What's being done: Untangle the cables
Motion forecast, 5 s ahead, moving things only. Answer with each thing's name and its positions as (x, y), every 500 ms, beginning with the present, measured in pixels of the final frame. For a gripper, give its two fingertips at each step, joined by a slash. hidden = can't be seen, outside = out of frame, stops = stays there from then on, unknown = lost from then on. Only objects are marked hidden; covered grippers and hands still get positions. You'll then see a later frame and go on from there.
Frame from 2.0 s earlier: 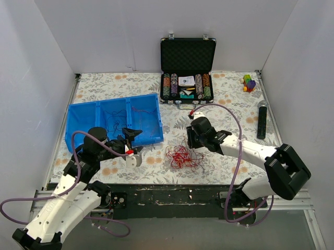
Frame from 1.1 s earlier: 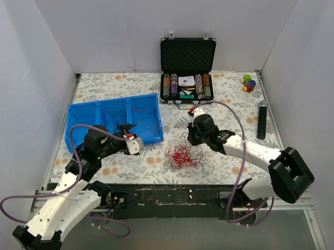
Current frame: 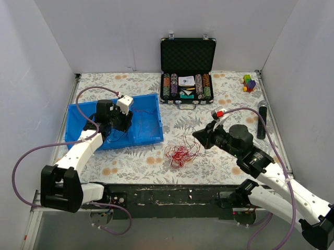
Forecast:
blue three-compartment bin: (114, 122) (119, 122) (124, 124) stops
thin black cable: (192, 141) (192, 141) (190, 142) (182, 145) (178, 145) (174, 130) (155, 97) (135, 110) (124, 123) stops
robot's left gripper: (125, 120)/(131, 123) (139, 120)/(144, 124) (151, 124)/(159, 134) (166, 127)/(168, 142) (172, 134)/(172, 137) (169, 122)/(169, 123) (156, 91)/(157, 92) (126, 82)/(127, 83) (110, 107)/(110, 107) (113, 113)/(127, 124) (131, 98)/(144, 116)
robot's right gripper: (193, 133)/(193, 133) (194, 134)/(194, 134) (192, 135)/(192, 135) (178, 138)/(178, 138) (175, 137)/(175, 137) (178, 141)/(182, 137) (181, 155)/(186, 151) stops

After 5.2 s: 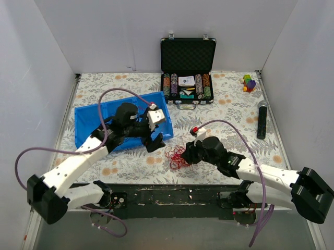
thin white cable: (176, 155) (176, 155) (175, 153) (174, 140) (162, 119) (134, 105) (96, 119) (95, 130) (95, 134) stops
robot's left gripper: (158, 127)/(165, 144) (166, 144)/(174, 153) (170, 150)/(173, 152) (175, 142)/(175, 143) (181, 113)/(181, 114) (123, 102)/(124, 102) (94, 121)/(95, 121) (91, 126)/(96, 126) (97, 109)/(109, 112) (166, 138)/(171, 151) (180, 138)/(179, 153)
robot's right gripper: (181, 155)/(186, 151) (183, 158)/(188, 155) (184, 160)/(189, 157) (184, 161)/(189, 159) (183, 162)/(188, 160) (184, 162)/(189, 160) (185, 159)/(189, 157) (185, 158)/(190, 156) (186, 158)/(190, 156) (185, 156)/(190, 154) (190, 152)/(196, 150)

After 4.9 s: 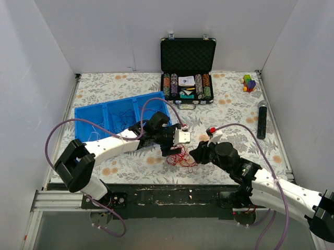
thin red cable: (177, 155) (177, 156) (177, 148) (178, 141) (180, 135) (177, 134) (174, 125) (171, 82) (166, 64) (157, 81) (149, 92)
tangled red cable bundle: (181, 157) (181, 158) (180, 150) (180, 146) (181, 144) (176, 144) (174, 146) (180, 149) (184, 151) stops
robot's left gripper: (178, 139)/(178, 154) (183, 147)/(182, 151) (188, 136)/(188, 137) (187, 113)/(187, 115) (184, 114)/(184, 115) (182, 118)/(183, 119) (182, 107)/(182, 109) (173, 63)/(174, 64) (155, 46)/(157, 47) (156, 95)/(157, 96) (149, 85)/(150, 85)
robot's right gripper: (190, 152)/(195, 150) (194, 153)/(200, 151) (194, 154)/(199, 152) (191, 152)/(197, 150) (187, 144)/(194, 143) (176, 143)/(182, 141) (174, 146)/(175, 145) (190, 159)/(190, 159) (194, 160)/(194, 160) (196, 160)/(196, 160) (197, 160)/(197, 160)

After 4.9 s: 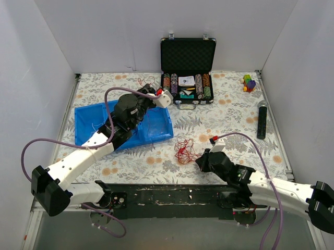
thin red cable: (148, 89) (151, 111) (151, 108) (151, 107) (152, 114) (152, 120) stops
robot's left gripper: (148, 84)/(149, 85) (150, 98)/(150, 99) (153, 99)/(154, 100) (154, 86)/(155, 87) (151, 96)/(152, 97) (149, 104)/(150, 105) (151, 108)/(158, 120) (181, 133)/(182, 151) (183, 149)/(181, 163) (186, 152)/(186, 153) (184, 149)/(184, 150)

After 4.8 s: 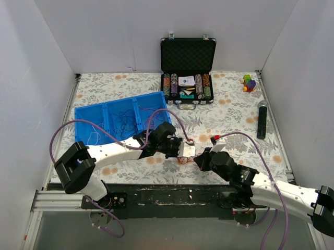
tangled red cable bundle: (185, 153) (183, 151) (187, 155) (188, 155) (188, 155) (187, 149) (187, 145) (176, 150) (176, 151) (178, 150) (183, 144)
robot's left gripper: (184, 153)/(184, 154) (189, 128)/(189, 129) (178, 153)/(178, 159) (186, 149)/(186, 155) (184, 151)/(184, 152) (195, 133)/(195, 134) (190, 117)/(190, 118) (181, 135)/(181, 136) (184, 134)/(184, 135) (189, 127)/(189, 128) (190, 109)/(190, 111)
robot's right gripper: (195, 158)/(195, 158) (191, 154)/(197, 153) (195, 151)/(200, 150) (197, 152)/(199, 151) (198, 152)/(200, 152) (198, 156)/(200, 156) (196, 159)/(202, 158) (193, 152)/(201, 149) (182, 146)/(190, 143) (180, 143)/(180, 143) (187, 154)/(187, 154)

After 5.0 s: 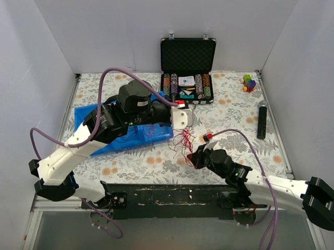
tangled red cable bundle: (183, 144) (179, 147) (176, 148) (176, 150) (175, 152) (177, 153) (180, 150) (183, 148) (170, 149) (167, 150) (167, 150)
robot's left gripper: (189, 109)/(189, 110) (183, 118)/(183, 119) (183, 121)/(183, 123) (184, 121)/(184, 123) (184, 110)/(184, 112) (181, 92)/(181, 93) (170, 52)/(170, 53) (176, 32)/(177, 33) (142, 23)/(144, 24) (157, 25)/(158, 25) (157, 27)/(158, 28)
robot's right gripper: (187, 155)/(187, 155) (191, 145)/(195, 144) (184, 141)/(189, 138) (179, 139)/(181, 137) (182, 144)/(182, 144) (190, 152)/(190, 152) (194, 156)/(194, 156) (194, 150)/(195, 150) (192, 155)/(204, 153) (175, 157)/(186, 150) (166, 158)/(175, 150)

